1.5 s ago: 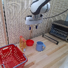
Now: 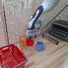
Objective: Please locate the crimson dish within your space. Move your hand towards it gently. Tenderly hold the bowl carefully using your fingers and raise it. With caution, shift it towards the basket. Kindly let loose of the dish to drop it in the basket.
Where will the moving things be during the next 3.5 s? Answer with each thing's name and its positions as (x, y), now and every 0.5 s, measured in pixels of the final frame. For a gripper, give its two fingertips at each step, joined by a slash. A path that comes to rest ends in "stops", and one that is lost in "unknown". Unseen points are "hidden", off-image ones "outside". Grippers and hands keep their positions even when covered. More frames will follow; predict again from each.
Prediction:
red bowl: (30, 43) (30, 43) (30, 42) (30, 39) (29, 34) (28, 28) (24, 25) (18, 30)
gripper: (35, 38)/(30, 39) (36, 41)/(31, 42) (34, 42)/(32, 43) (33, 41)/(33, 41) (34, 34)/(33, 34) (32, 28)/(32, 28) (29, 24)/(28, 24) (23, 28)/(23, 28)

